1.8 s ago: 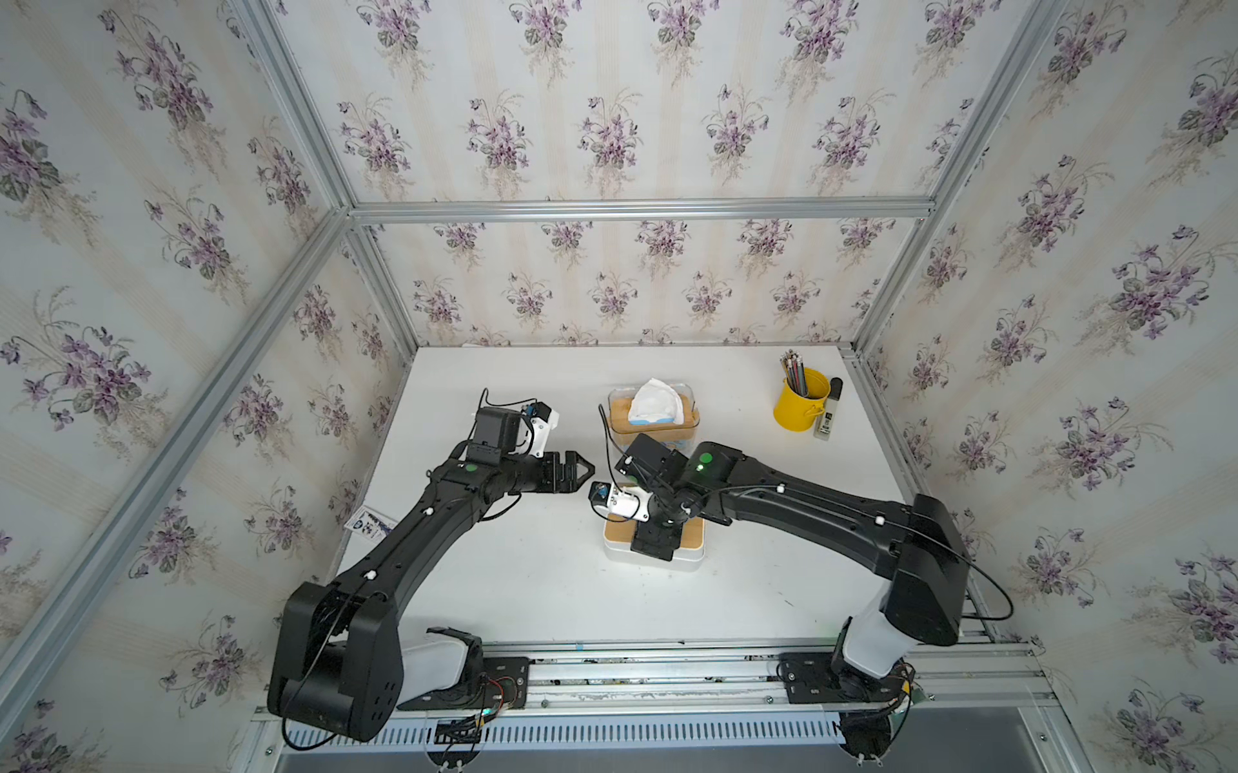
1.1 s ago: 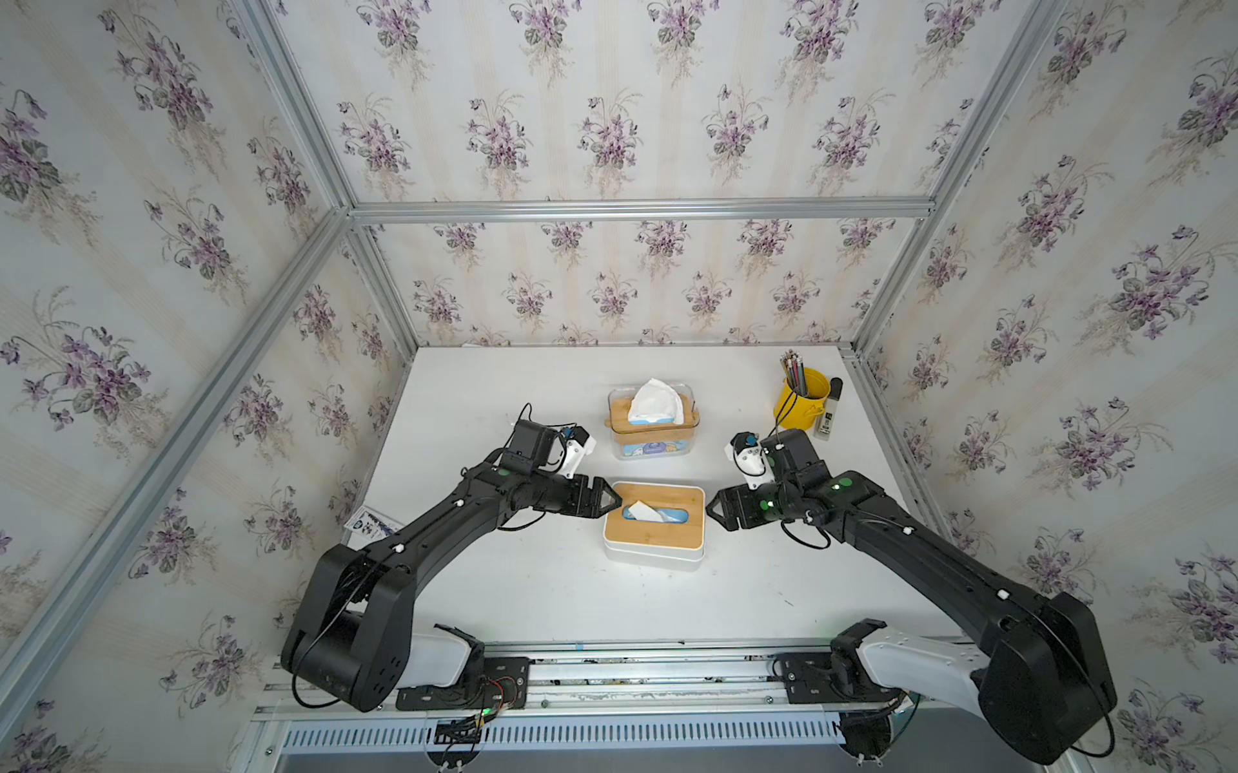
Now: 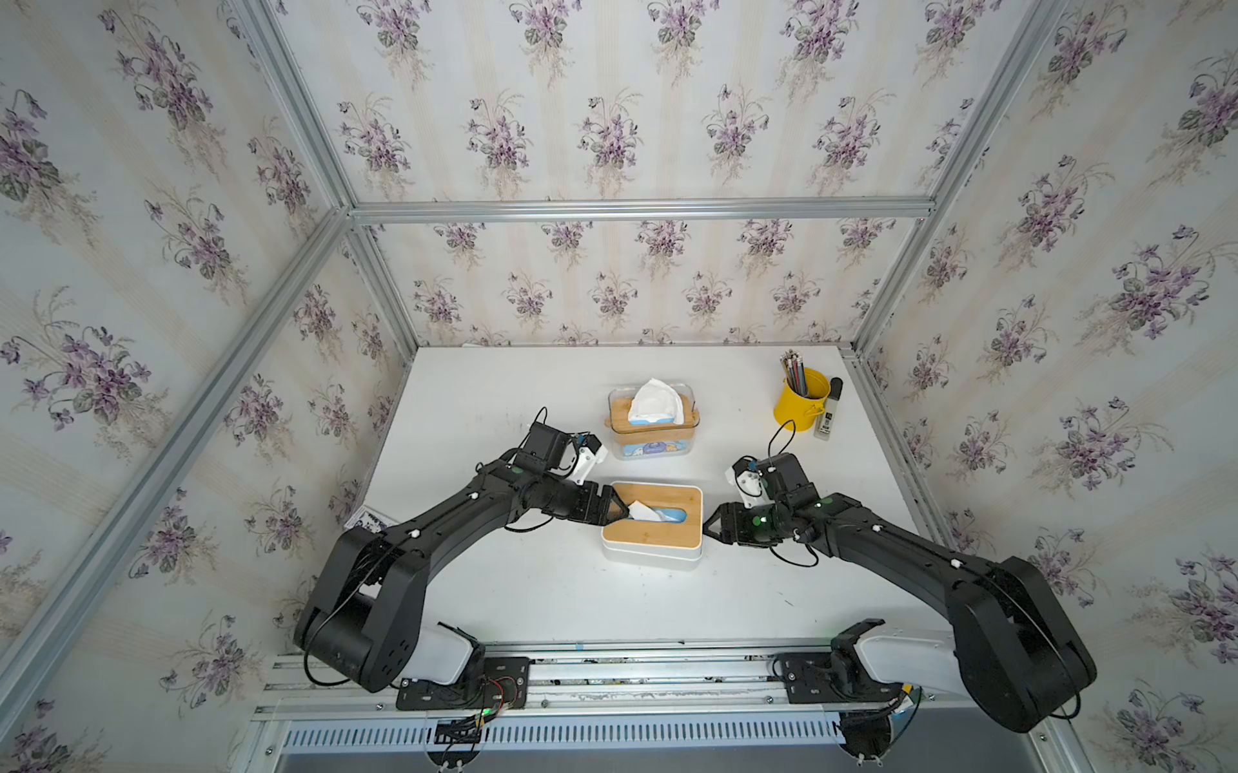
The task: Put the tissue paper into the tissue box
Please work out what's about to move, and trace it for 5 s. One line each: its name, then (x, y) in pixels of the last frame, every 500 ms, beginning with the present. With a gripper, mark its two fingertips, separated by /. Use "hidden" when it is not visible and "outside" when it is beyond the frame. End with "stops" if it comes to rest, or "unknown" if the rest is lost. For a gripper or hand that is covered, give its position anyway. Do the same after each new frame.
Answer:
robot's left gripper: (597, 509)/(627, 514) (598, 513)/(628, 517) (600, 512)/(630, 516) (602, 513)/(630, 517) (602, 513)/(630, 516) (601, 512)/(630, 515) (610, 477)/(641, 494) (658, 484)/(677, 516) (665, 480)/(682, 514) stops
robot's right gripper: (703, 530)/(724, 532) (703, 525)/(720, 529) (705, 516)/(720, 520) (700, 515)/(714, 516) stops

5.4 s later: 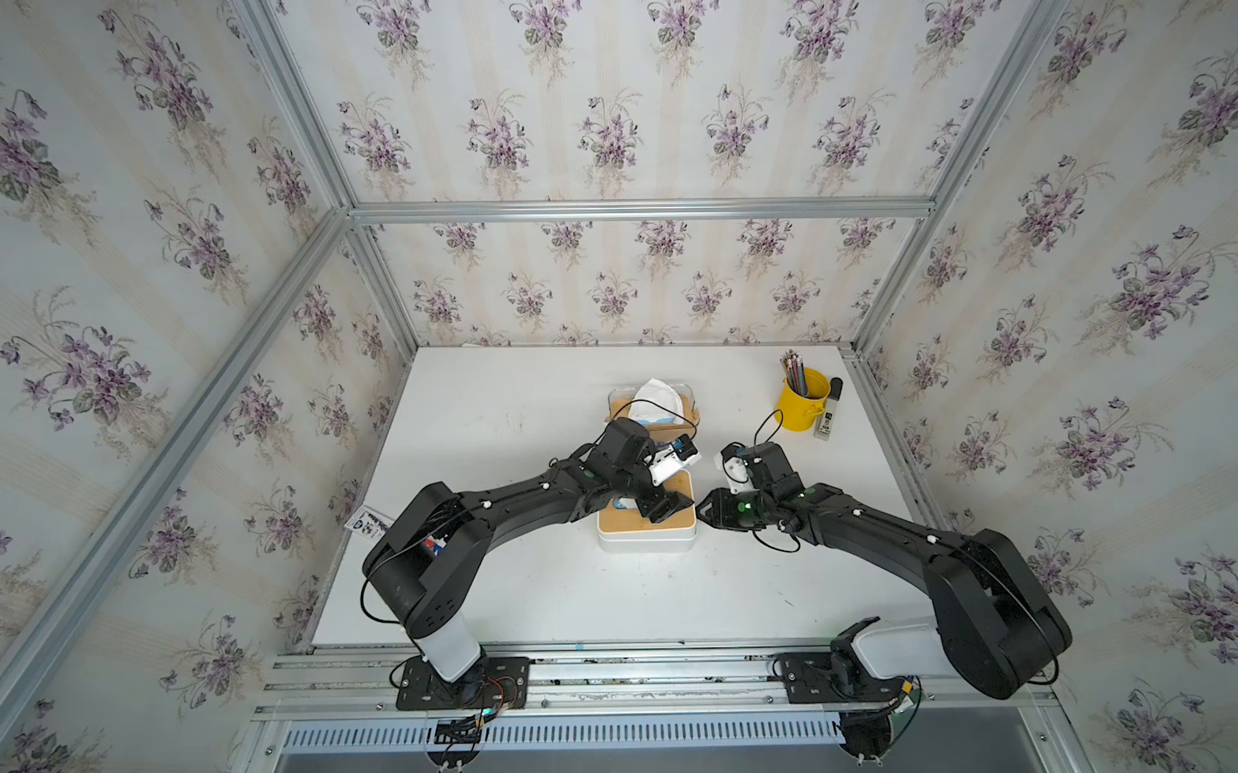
robot's left gripper: (673, 474)/(689, 507) (669, 479)/(685, 511) (664, 483)/(681, 515) (625, 470)/(657, 497) (571, 501)/(608, 510) (575, 492)/(612, 502) (560, 478)/(598, 485) (562, 480)/(600, 487) (564, 481)/(602, 488) (564, 484)/(601, 492) (573, 498)/(607, 504)
robot's right gripper: (694, 515)/(705, 516) (692, 516)/(701, 517) (697, 510)/(708, 511) (695, 497)/(712, 498) (682, 514)/(699, 512) (675, 497)/(693, 491) (647, 515)/(660, 497) (647, 524)/(657, 508) (643, 514)/(648, 506) (644, 508)/(645, 506) (639, 504)/(640, 502)

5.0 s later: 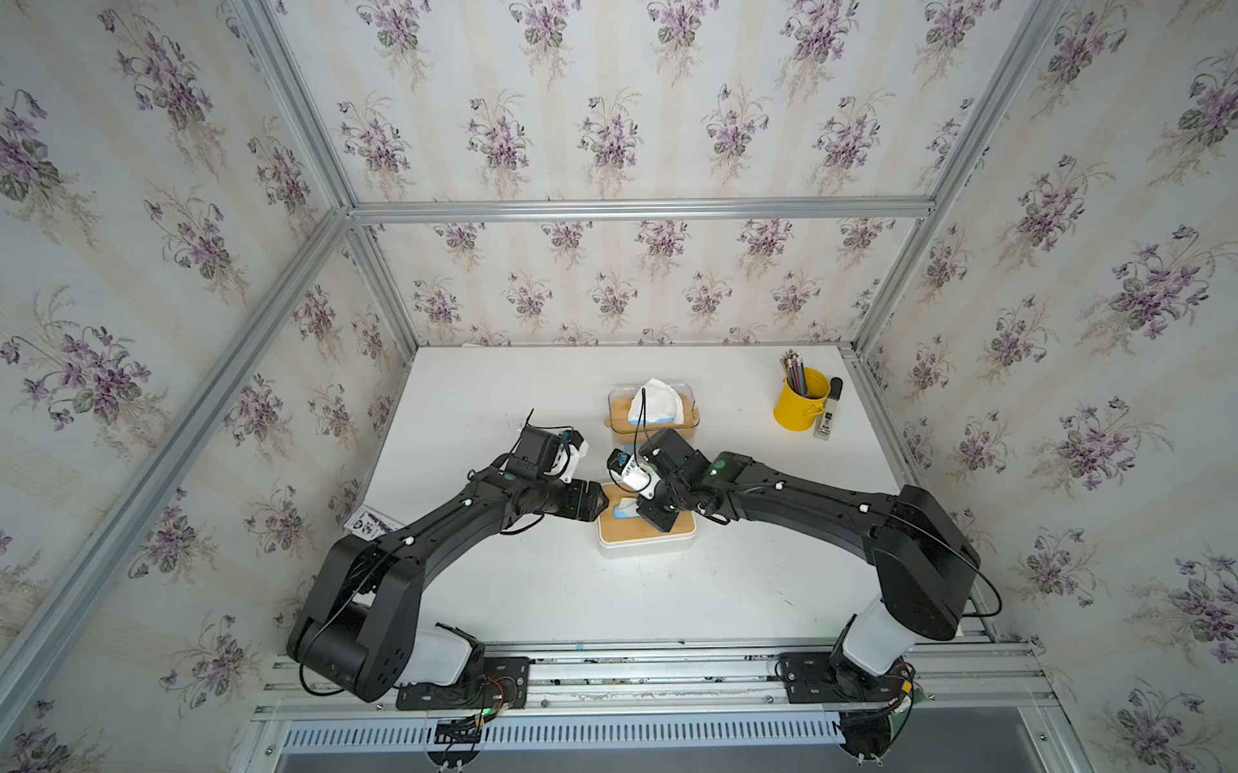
robot's right gripper: (639, 504)/(640, 502) (634, 497)/(635, 495) (633, 488)/(634, 486) (643, 499)/(652, 484) (640, 502)/(649, 492) (640, 503)/(644, 499) (639, 495)/(641, 494) (640, 480)/(641, 479) (649, 472)/(657, 465) (643, 501)/(663, 483) (652, 475)/(660, 469)

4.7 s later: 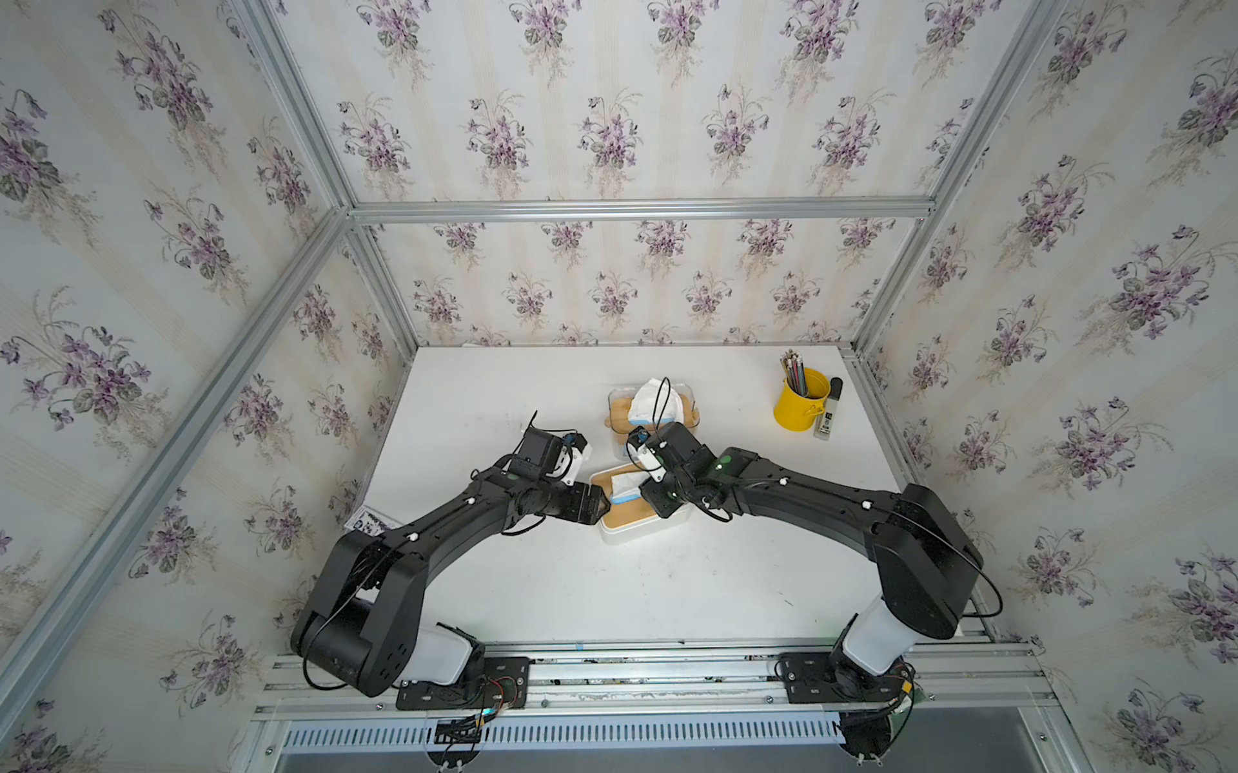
robot's left gripper: (576, 501)/(609, 508) (575, 502)/(608, 509) (575, 491)/(610, 499) (530, 465)/(577, 473) (472, 448)/(524, 446) (463, 451)/(512, 454) (466, 445)/(512, 448) stops
robot's right gripper: (644, 494)/(661, 479) (658, 466)/(667, 458) (670, 473)/(693, 456) (748, 439)/(788, 433) (767, 447)/(820, 448) (779, 457)/(831, 461) (782, 444)/(834, 448) (792, 442)/(841, 448) stops

